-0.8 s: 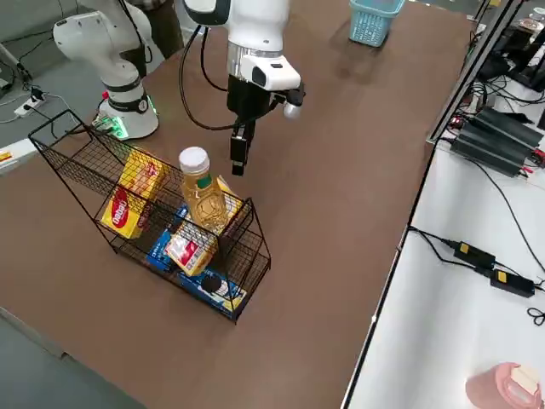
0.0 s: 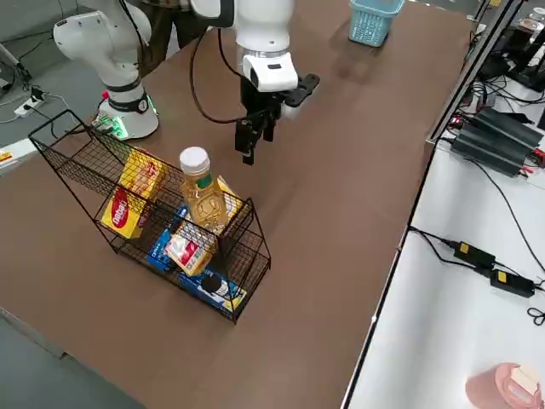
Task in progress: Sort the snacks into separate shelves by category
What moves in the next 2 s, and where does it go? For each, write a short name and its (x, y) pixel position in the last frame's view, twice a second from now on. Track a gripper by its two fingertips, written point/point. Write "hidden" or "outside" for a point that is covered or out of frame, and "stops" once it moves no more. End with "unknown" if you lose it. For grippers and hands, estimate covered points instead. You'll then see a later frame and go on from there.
robot's right gripper: (249, 162)/(267, 141) (271, 138)/(292, 121) (279, 100)/(301, 86) (261, 50)/(285, 38) (257, 51)/(283, 36)

